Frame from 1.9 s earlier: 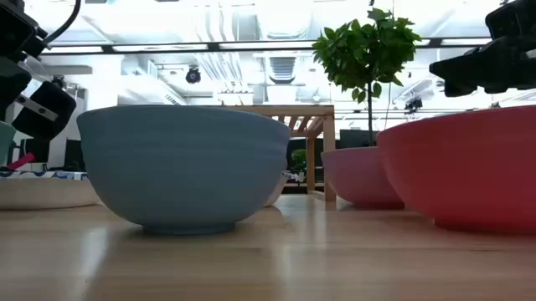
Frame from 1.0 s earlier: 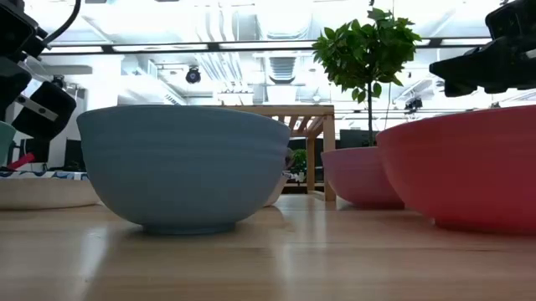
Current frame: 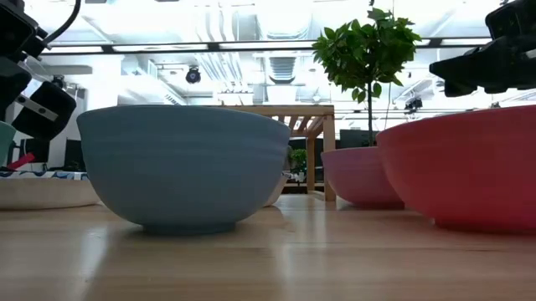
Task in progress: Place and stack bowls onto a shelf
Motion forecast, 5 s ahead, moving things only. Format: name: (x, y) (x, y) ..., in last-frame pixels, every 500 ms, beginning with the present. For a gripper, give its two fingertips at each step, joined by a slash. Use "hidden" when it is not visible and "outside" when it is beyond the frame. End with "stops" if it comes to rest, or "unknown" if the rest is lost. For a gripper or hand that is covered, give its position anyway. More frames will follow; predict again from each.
robot's left gripper: outside outside outside outside (102, 7)/outside (128, 29)/(124, 18) outside (98, 61)/(101, 54) (58, 133)/(61, 134) (74, 147)/(82, 149) (71, 184)/(79, 187)
robot's right gripper: (433, 82)/(433, 82) (433, 82)/(433, 82) (433, 81)/(433, 81) (449, 64)/(448, 64) (447, 45)/(447, 45) (443, 47)/(443, 47) (455, 2)/(455, 2) outside stops

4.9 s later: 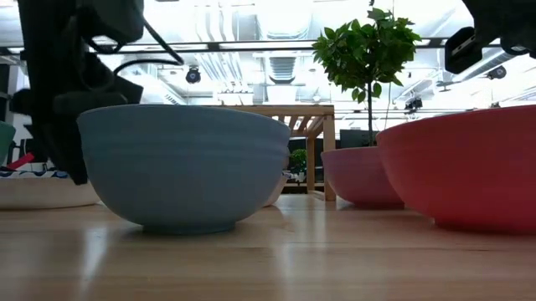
patterned paper bowl: (46, 190) (46, 188) (119, 106) (192, 23) (193, 63) (189, 88) (186, 96) (185, 101) stops
robot's left gripper: (74, 179)/(82, 182) (72, 185)/(73, 186) (79, 107)/(79, 107) outside (194, 55)/(194, 55) (196, 81)/(196, 81) (194, 94)/(194, 94) (191, 84)/(193, 85) (195, 7)/outside outside outside
robot's right gripper: outside outside outside outside outside outside outside (452, 4)/(452, 4) (431, 30)/(431, 30) (412, 1)/(412, 1) outside

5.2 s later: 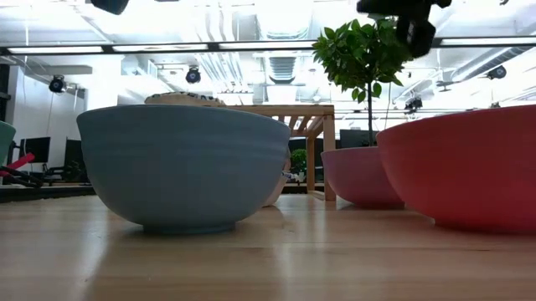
pink bowl: (378, 177) (378, 177) (378, 177) (378, 177) (378, 177) (378, 177) (376, 177) (366, 157) (342, 79) (312, 83) (281, 88)
robot's left gripper: outside outside outside outside (135, 4)/outside (135, 6)/(125, 1) stops
robot's right gripper: (357, 8)/(357, 8) (365, 27)/(365, 27) (360, 47)/(360, 47) (333, 85)/(333, 85) (337, 101)/(341, 103) (327, 147)/(343, 147) (342, 185)/(347, 183) (343, 148)/(343, 148) outside (242, 10)/(242, 10) (256, 71)/(256, 71)

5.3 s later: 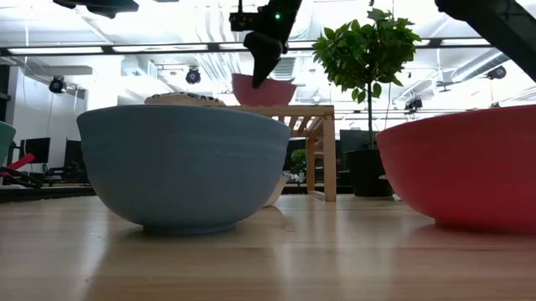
robot's left gripper: (135, 8)/(125, 4) (135, 8)/(124, 4) (135, 8)/(124, 4) (135, 8)/(124, 4) (135, 10)/(124, 6) (139, 13)/(130, 11) (143, 14)/(134, 11) (153, 4)/outside (160, 2)/outside (160, 3)/outside (168, 7)/(166, 1)
robot's right gripper: (256, 86)/(256, 86) (258, 89)/(258, 88) (257, 90)/(258, 90) (257, 84)/(260, 82) (260, 44)/(264, 46) outside outside (374, 37)/(373, 40) (363, 54)/(367, 57) (419, 104)/(437, 108) (444, 155)/(467, 154)

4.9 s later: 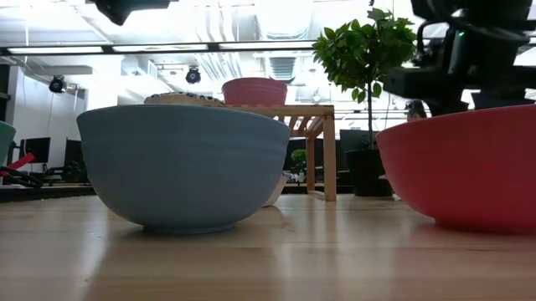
patterned paper bowl: hidden hidden hidden hidden (445, 138) (367, 47) (239, 9) (206, 28) (195, 52) (194, 72) (193, 89)
robot's left gripper: (166, 5)/outside (165, 15)/(167, 14) (165, 15)/(167, 15) (165, 16)/(167, 15) outside outside outside (123, 2)/(124, 0) stops
robot's right gripper: (451, 152)/(474, 151) (430, 167)/(449, 166) (448, 190)/(467, 186) (459, 189)/(462, 188) (458, 134)/(458, 134) outside outside (196, 20)/(196, 20) (184, 54)/(184, 54) (190, 60)/(191, 59) (190, 64)/(194, 60)

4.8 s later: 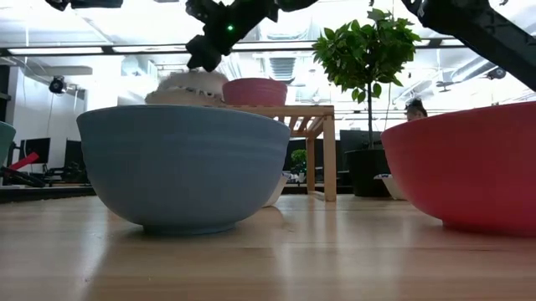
patterned paper bowl: (193, 86) (193, 94) stops
robot's left gripper: (120, 3)/(121, 1) (120, 3)/(121, 1) (120, 3)/(121, 1) (120, 3)/(121, 1) (121, 4)/(122, 2) outside outside (201, 43)/(202, 41) (200, 69)/(205, 74) (204, 84)/(209, 88) (206, 89)/(209, 92)
robot's right gripper: (191, 64)/(195, 60) (191, 61)/(196, 58) (198, 85)/(198, 85) (204, 58)/(204, 58) (222, 70)/(222, 70) outside outside outside outside outside outside

